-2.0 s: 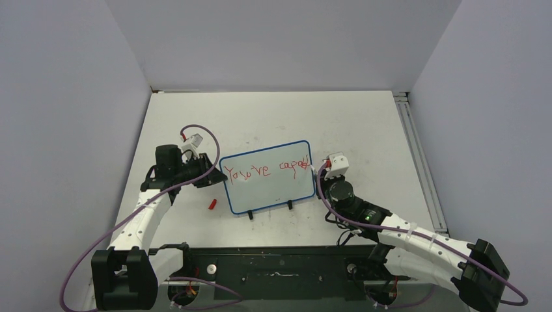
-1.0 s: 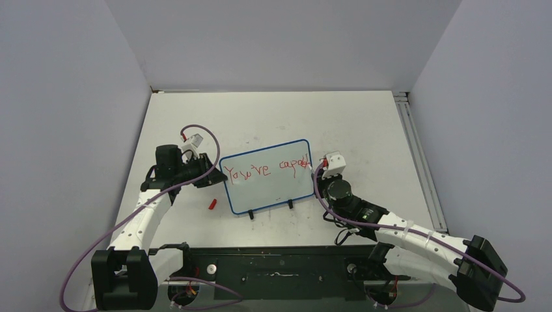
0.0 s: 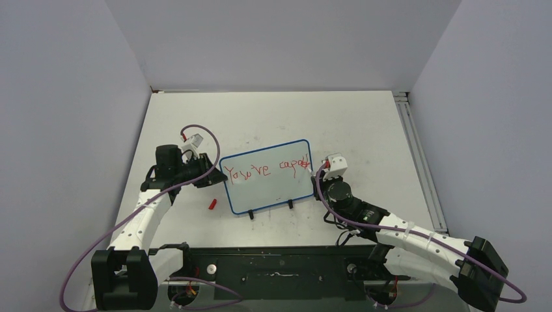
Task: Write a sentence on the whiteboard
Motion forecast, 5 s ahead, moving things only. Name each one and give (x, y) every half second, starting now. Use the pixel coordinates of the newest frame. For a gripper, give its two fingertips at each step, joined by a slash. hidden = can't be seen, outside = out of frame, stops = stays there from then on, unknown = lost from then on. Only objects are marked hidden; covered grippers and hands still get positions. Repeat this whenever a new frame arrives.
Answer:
white marker with red ink: (316, 177) (318, 178) (319, 178) (318, 179) (318, 180) (316, 180) (303, 187) (269, 204) (246, 206) stops
robot's right gripper: (313, 177)/(317, 176) (316, 177)/(320, 177) (317, 179)/(321, 178) (316, 180)/(320, 179) (316, 180)/(319, 179) (315, 181)/(318, 180) (305, 181)/(309, 179) (266, 207)/(270, 204) (244, 205)/(247, 203) stops

